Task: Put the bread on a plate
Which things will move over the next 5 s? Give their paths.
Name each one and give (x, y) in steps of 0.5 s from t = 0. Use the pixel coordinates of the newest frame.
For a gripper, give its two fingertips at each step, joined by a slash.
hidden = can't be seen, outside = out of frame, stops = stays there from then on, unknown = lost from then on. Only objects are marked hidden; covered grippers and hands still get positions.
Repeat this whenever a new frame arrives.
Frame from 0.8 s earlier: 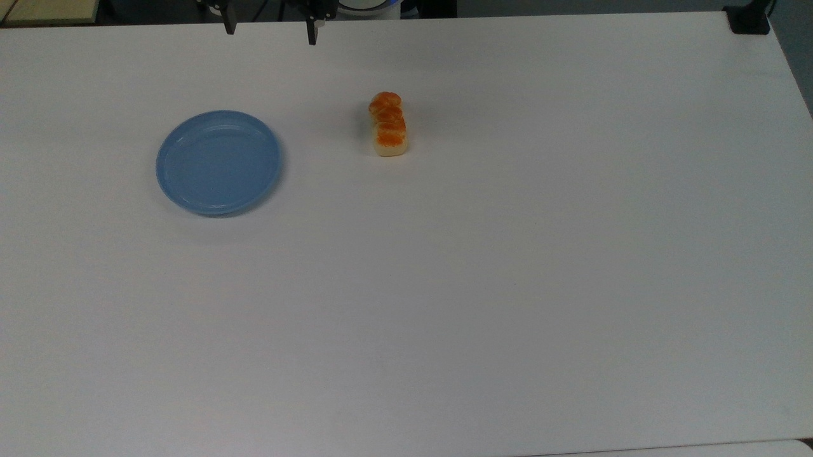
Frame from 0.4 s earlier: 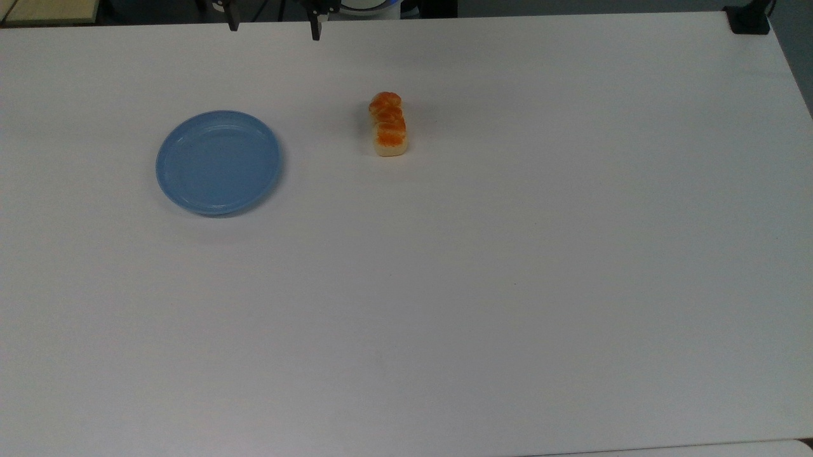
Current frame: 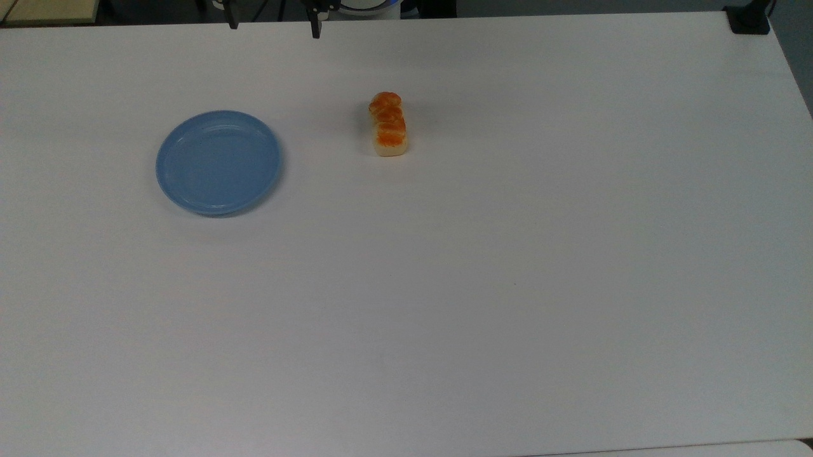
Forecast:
gripper: (237, 27)/(311, 36) (238, 28)/(311, 36) (238, 28)/(312, 36) (238, 28)/(311, 36) (238, 28)/(311, 36) (238, 28)/(312, 36) (250, 30)/(321, 37) (324, 47)/(389, 46) (378, 78)/(435, 72) (377, 95)/(431, 90) (371, 119)/(422, 118)

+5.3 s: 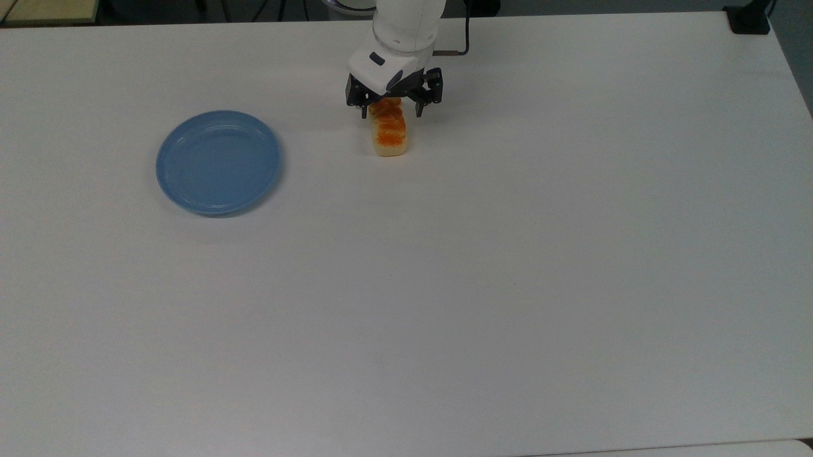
golden bread roll: (389, 124) (388, 125) (385, 125) (346, 119) (262, 119) (236, 136) (214, 147) (216, 156) (225, 169) stops
gripper: (371, 123)/(421, 122) (369, 136)/(412, 137) (378, 137)/(401, 138) (335, 128)/(362, 133) (253, 121)/(279, 130) (225, 137)/(250, 147) (206, 149)/(230, 160) (210, 163)/(234, 173) (196, 154)/(245, 175) (163, 108)/(218, 134) (169, 5)/(239, 22)

